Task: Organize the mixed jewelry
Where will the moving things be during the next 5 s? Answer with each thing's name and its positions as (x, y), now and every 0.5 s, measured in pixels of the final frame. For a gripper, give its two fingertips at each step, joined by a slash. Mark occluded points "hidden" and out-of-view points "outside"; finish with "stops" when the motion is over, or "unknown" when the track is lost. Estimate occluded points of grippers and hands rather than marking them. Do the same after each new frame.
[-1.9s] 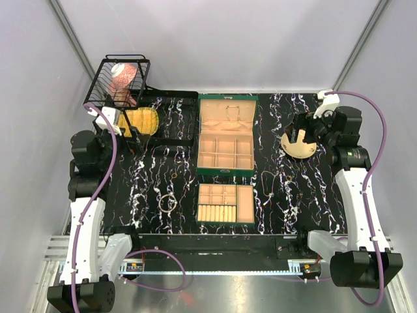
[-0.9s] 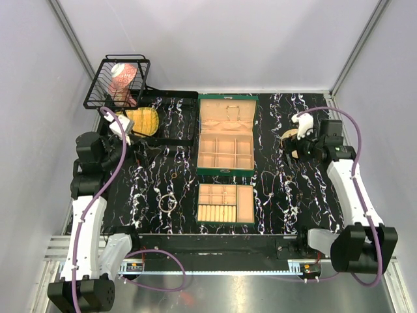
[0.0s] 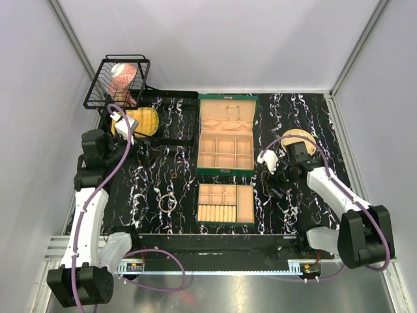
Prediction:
robot's right gripper: (269, 193)/(275, 181) (267, 195)/(272, 186) (267, 196)/(271, 189) (267, 193)/(268, 191) (272, 194)/(272, 194) (274, 186)/(274, 186) (274, 200)/(277, 193) (274, 200)/(277, 192) (275, 196)/(276, 194) (275, 196)/(275, 196) (273, 188)/(273, 188)

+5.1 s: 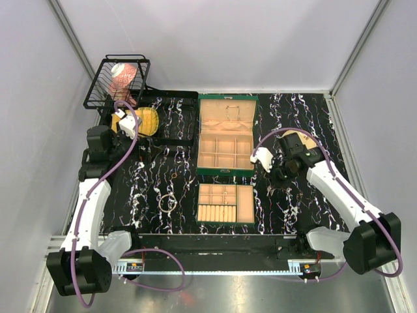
thin silver necklace: (270, 189) (264, 190) (260, 192) (256, 196) (250, 202) (248, 206) (246, 208) (247, 208) (247, 207) (246, 206) (245, 204)
robot's right gripper: (272, 187)/(272, 187) (266, 182)/(266, 182) (261, 186)/(261, 186) (256, 192)/(256, 192) (252, 197)/(252, 197) (250, 203)/(250, 203) (249, 204)/(249, 204) (250, 205)/(250, 205) (250, 202)/(250, 202) (247, 198)/(247, 198) (246, 193)/(246, 193)

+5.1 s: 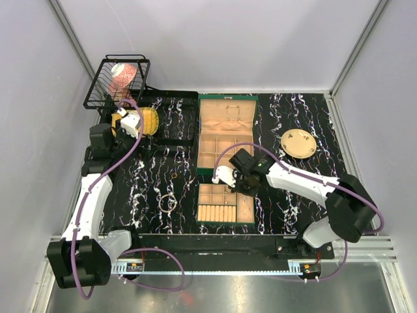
silver bangle: (167, 203) (167, 203) (167, 203) (167, 203) (167, 203) (167, 203) (167, 203) (167, 203) (167, 200) (171, 186) (186, 155)
robot's left gripper: (139, 136)/(158, 146) (139, 136)/(157, 146) (138, 136)/(157, 146) (138, 136)/(157, 147) (142, 150)/(158, 165) (156, 173)/(166, 192) (158, 175)/(166, 193) (161, 178)/(168, 196) (165, 181)/(169, 192) (168, 182)/(168, 182) (179, 151)/(179, 151)
robot's right gripper: (246, 193)/(246, 193) (244, 192)/(245, 191) (246, 193)/(247, 188) (245, 190)/(246, 184) (243, 187)/(244, 182) (245, 179)/(247, 174) (249, 176)/(252, 171) (249, 177)/(252, 172) (251, 176)/(252, 173) (258, 170)/(259, 168) (264, 167)/(265, 165)

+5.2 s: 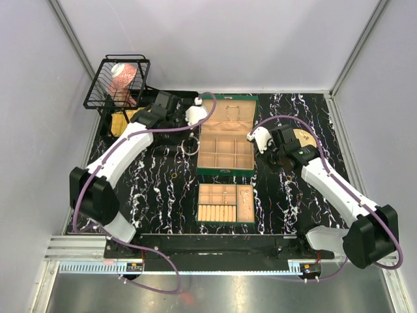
silver bangle: (190, 146) (217, 142) (225, 158) (225, 162) stops
robot's left gripper: (189, 138)/(189, 138) (216, 134)/(216, 134) (224, 151)/(224, 151) (224, 158)/(224, 158) (222, 156)/(224, 160) (222, 147)/(226, 159) (204, 136)/(211, 151) (171, 151)/(182, 162) (171, 165)/(182, 171) (173, 170)/(182, 174) (174, 171)/(182, 174)
robot's right gripper: (266, 165)/(267, 164) (276, 157)/(277, 156) (285, 154)/(286, 154) (285, 155)/(286, 155) (284, 156)/(286, 155) (285, 156)/(287, 155) (284, 157)/(288, 155) (281, 158)/(286, 155) (281, 160)/(285, 158) stops

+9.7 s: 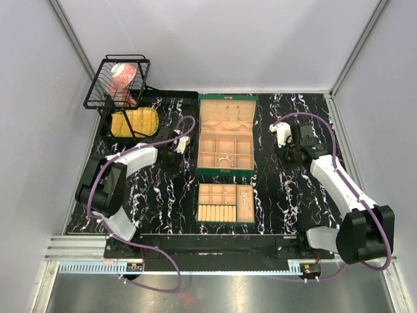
small gold ring: (175, 175) (189, 175) (202, 183) (219, 196) (233, 200) (237, 202) (235, 204) (234, 209) (234, 212) stops
robot's left gripper: (178, 175)/(178, 175) (190, 170)/(190, 170) (202, 184)/(202, 184) (217, 202)/(217, 202) (235, 201)/(235, 201) (237, 201)/(237, 201) (234, 202)/(234, 202) (235, 208)/(235, 208) stops
robot's right gripper: (279, 165)/(283, 163) (274, 167)/(278, 165) (270, 169)/(273, 166) (270, 167)/(273, 165) (274, 168)/(276, 166) stops

